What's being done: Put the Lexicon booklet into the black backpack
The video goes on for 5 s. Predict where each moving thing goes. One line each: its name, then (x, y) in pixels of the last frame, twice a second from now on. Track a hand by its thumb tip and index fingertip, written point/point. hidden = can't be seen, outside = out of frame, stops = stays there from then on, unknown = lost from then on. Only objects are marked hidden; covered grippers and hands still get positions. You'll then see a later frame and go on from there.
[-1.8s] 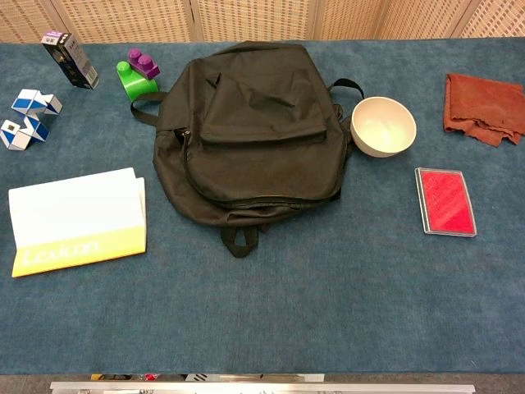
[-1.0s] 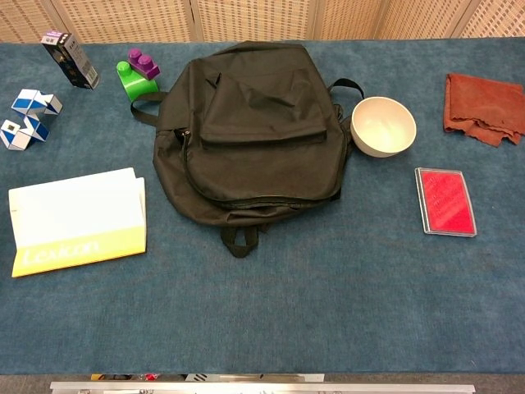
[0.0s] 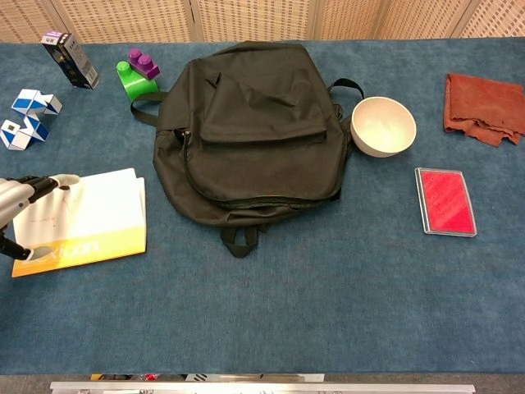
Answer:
white and yellow Lexicon booklet: (79, 222) (79, 222) (79, 222) (80, 223) (82, 215) (83, 202) (85, 179) (82, 154) (80, 142) (72, 127) (72, 132)
left hand: (52, 250)/(79, 179) (53, 258)/(78, 184) (59, 271)/(83, 197) (63, 272)/(86, 199) (63, 261)/(84, 190) (62, 243)/(79, 176) (59, 210)/(72, 154) (70, 178)/(82, 148) (66, 160)/(67, 149) (53, 138)/(52, 125) (45, 137)/(45, 125)

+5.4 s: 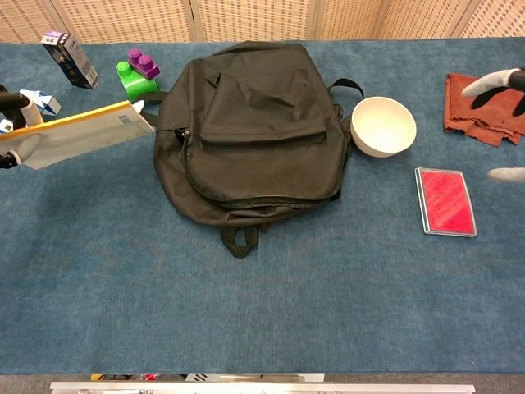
white and yellow Lexicon booklet: (72, 135) (77, 146) (75, 145) (76, 147) (76, 146) (74, 143) (76, 142) (93, 142) (131, 142) (179, 141) (215, 144)
black backpack: (250, 138) (250, 138) (250, 138) (250, 138) (249, 137) (249, 137) (249, 138) (248, 136) (246, 128) (243, 122) (243, 121)
left hand: (38, 136)/(39, 125) (42, 150)/(45, 138) (37, 152)/(39, 140) (39, 152)/(42, 141) (40, 150)/(42, 139) (37, 148)/(40, 137) (40, 148)/(43, 136) (59, 151)/(62, 139) (104, 155)/(109, 145) (150, 148)/(155, 137) (185, 148)/(189, 137)
right hand: (490, 173)/(463, 94) (378, 201)/(341, 136) (312, 206)/(276, 151) (292, 209)/(256, 156) (284, 184)/(252, 129) (274, 156)/(250, 112) (259, 130)/(253, 109) (251, 87)/(250, 67) (239, 41)/(245, 30) (229, 25)/(237, 14) (228, 16)/(235, 6)

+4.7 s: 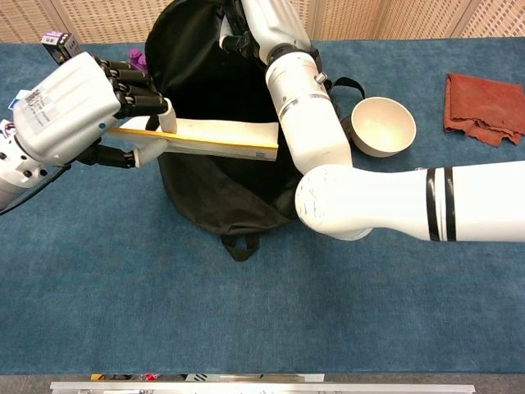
white and yellow Lexicon booklet: (195, 138) (228, 148) (247, 149) (246, 140) (246, 133) (261, 138) (259, 122) (261, 122) (271, 123) (266, 120) (263, 120)
left hand: (166, 143)/(170, 131) (198, 152)/(203, 140) (226, 148)/(230, 137) (226, 142)/(229, 131) (226, 137)/(227, 126) (241, 140)/(244, 128) (239, 121)/(238, 110) (240, 140)/(240, 129) (253, 154)/(255, 140) (244, 147)/(246, 134) (239, 145)/(244, 132)
right hand: (226, 21)/(234, 11) (229, 13)/(235, 3) (228, 8)/(235, 0) (227, 6)/(233, 0) (228, 5)/(235, 0) (227, 4)/(235, 0) (228, 4)/(235, 0) (226, 5)/(233, 0) (225, 7)/(231, 0) (222, 9)/(228, 0) (220, 9)/(226, 0)

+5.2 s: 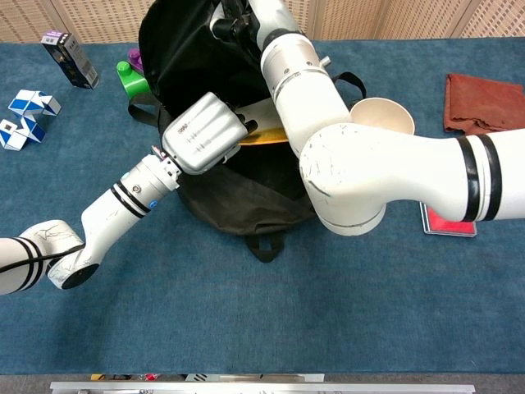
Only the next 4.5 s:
white and yellow Lexicon booklet: (264, 123) (266, 123) (258, 124) (249, 133) (245, 143) (244, 144) (243, 146) (242, 146) hidden hidden
black backpack: (248, 120) (249, 119) (250, 119) (250, 121) (250, 122) (251, 125) (253, 133) (256, 141) stops
left hand: (240, 147)/(248, 133) (243, 145)/(250, 131) (230, 147)/(240, 129) (213, 153)/(226, 124) (185, 160)/(206, 118) (142, 162)/(161, 116) (104, 155)/(116, 104) (91, 149)/(100, 96) (79, 142)/(85, 86) (46, 136)/(46, 78)
right hand: (219, 7)/(226, 0) (219, 7)/(226, 0) (222, 4)/(229, 0) (225, 3)/(233, 0) (229, 4)/(236, 0) (238, 14)/(244, 4) (243, 59)/(243, 30) (245, 128)/(231, 63) (258, 136)/(241, 45) (384, 87)/(378, 14)

